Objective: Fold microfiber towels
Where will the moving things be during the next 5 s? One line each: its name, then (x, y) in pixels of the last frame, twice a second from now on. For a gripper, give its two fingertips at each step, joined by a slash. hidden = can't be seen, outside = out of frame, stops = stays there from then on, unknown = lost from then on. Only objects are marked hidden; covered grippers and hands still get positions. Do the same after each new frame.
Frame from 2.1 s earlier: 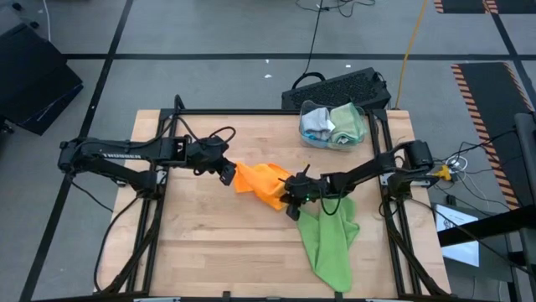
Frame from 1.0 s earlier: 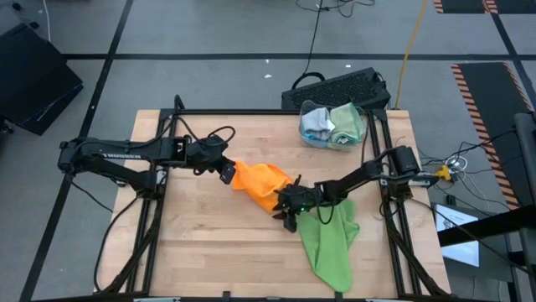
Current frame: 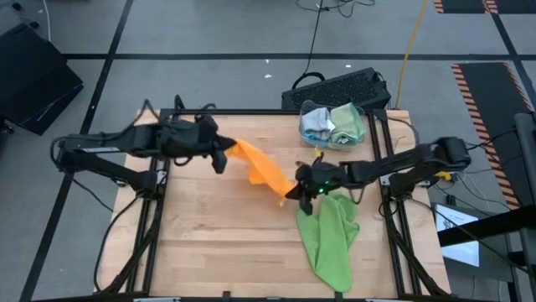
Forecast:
orange microfiber towel: (263, 169) (262, 171) (267, 171) (262, 168) (250, 168) (237, 167) stops
robot's left gripper: (237, 144)/(237, 144) (233, 136)/(233, 137) (235, 136)/(235, 137) (232, 133)/(232, 134) (230, 138)/(231, 139) stops
robot's right gripper: (285, 198)/(285, 198) (293, 178)/(293, 178) (292, 162)/(292, 162) (291, 162)/(291, 162) (294, 167)/(294, 165) (286, 188)/(290, 179) (251, 195)/(256, 182) (237, 200)/(242, 189) (228, 207)/(234, 201) (232, 191)/(239, 184) (232, 181)/(241, 170)

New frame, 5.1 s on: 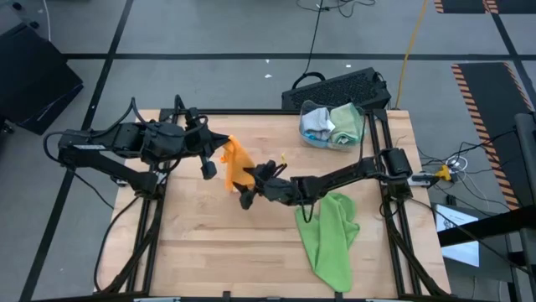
orange microfiber towel: (238, 166) (239, 164) (245, 168) (250, 173) (251, 176) (251, 177) (256, 175) (256, 177) (250, 178) (255, 176) (270, 174)
robot's right gripper: (233, 180)/(243, 168) (238, 172)/(249, 164) (242, 172)/(243, 171) (254, 180)/(255, 178) (261, 187)/(261, 187) (261, 191)/(261, 190) (266, 187)/(266, 187) (267, 187)/(267, 186) (269, 189)/(269, 189) (283, 179)/(283, 179) (282, 130)/(282, 130)

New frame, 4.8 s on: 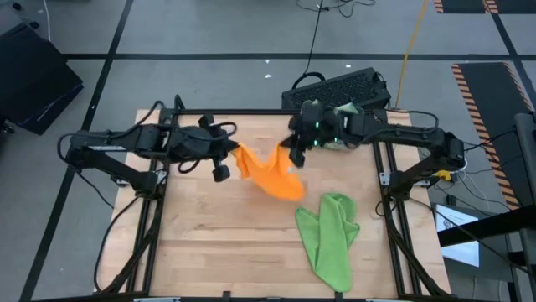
orange microfiber towel: (271, 174) (270, 176) (269, 178) (268, 180) (265, 185) (267, 188) (267, 188) (267, 188) (267, 188) (264, 188) (262, 190)
robot's left gripper: (239, 144)/(239, 145) (240, 151)/(240, 151) (238, 200)/(238, 200) (236, 206)/(236, 208) (231, 198)/(233, 206) (229, 177)/(232, 184) (232, 168)/(235, 175) (234, 170)/(237, 176) (240, 170)/(242, 173) (228, 163)/(228, 163) (219, 167)/(220, 168)
robot's right gripper: (280, 148)/(280, 148) (286, 136)/(286, 136) (295, 192)/(295, 192) (295, 201)/(295, 201) (297, 206)/(297, 206) (299, 211)/(299, 207) stops

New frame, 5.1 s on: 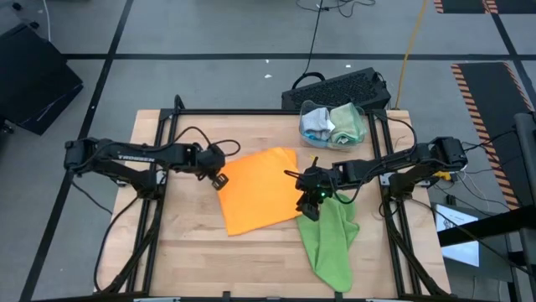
robot's left gripper: (218, 169)/(219, 169) (218, 169)/(220, 171) (218, 167)/(222, 172) (223, 169)/(227, 173) (223, 168)/(228, 171) (222, 168)/(227, 171) (222, 171)/(226, 174) (222, 175)/(226, 179) stops
robot's right gripper: (296, 210)/(297, 205) (293, 207)/(294, 202) (289, 182)/(292, 179) (287, 147)/(292, 145) (286, 153)/(293, 152) (286, 151)/(293, 150) (289, 152)/(291, 151) (292, 155)/(294, 155) (290, 151)/(297, 151) (290, 151)/(295, 151) (292, 155)/(293, 155)

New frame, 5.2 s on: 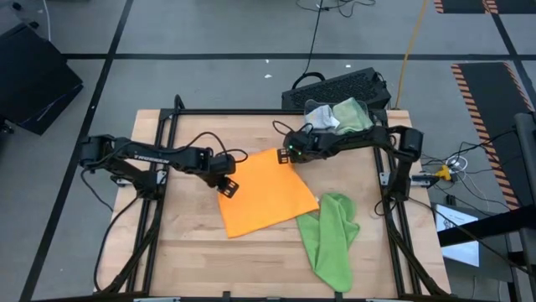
orange microfiber towel: (264, 192) (268, 189) (272, 185) (273, 185) (272, 185) (271, 185) (271, 185) (271, 185) (271, 185) (271, 185) (268, 188)
robot's left gripper: (223, 185)/(227, 188) (217, 174)/(222, 178) (233, 174)/(236, 180) (240, 168)/(243, 174) (228, 158)/(231, 162) (225, 156)/(228, 160) (225, 150)/(230, 153) (225, 156)/(234, 159) (226, 159)/(236, 162) (229, 159)/(232, 160) (224, 155)/(224, 155)
robot's right gripper: (291, 155)/(291, 155) (293, 147)/(293, 147) (302, 141)/(302, 141) (301, 145)/(301, 145) (303, 149)/(303, 149) stops

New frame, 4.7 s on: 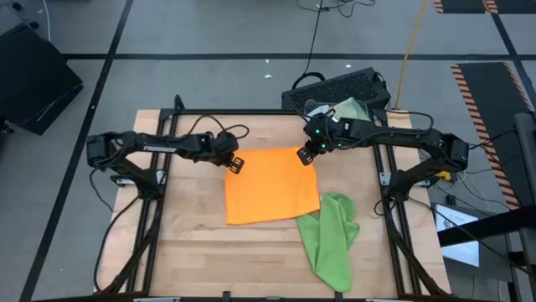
orange microfiber towel: (271, 185) (265, 190) (259, 194) (257, 187) (256, 189) (257, 195) stops
robot's left gripper: (231, 158)/(231, 158) (216, 157)/(216, 158) (211, 181)/(211, 181) (213, 173)/(213, 174) (212, 166)/(212, 167) (215, 188)/(215, 188) (215, 199)/(215, 199) (216, 203)/(216, 206) (214, 222)/(215, 227) (216, 183)/(221, 192) (208, 188)/(211, 195)
robot's right gripper: (303, 149)/(303, 149) (295, 148)/(295, 148) (298, 167)/(298, 167) (300, 160)/(300, 160) (298, 159)/(298, 159) (300, 177)/(300, 177) (301, 189)/(301, 189) (301, 194)/(301, 191) (304, 209)/(306, 203) (291, 196)/(294, 191) (285, 188)/(287, 183)

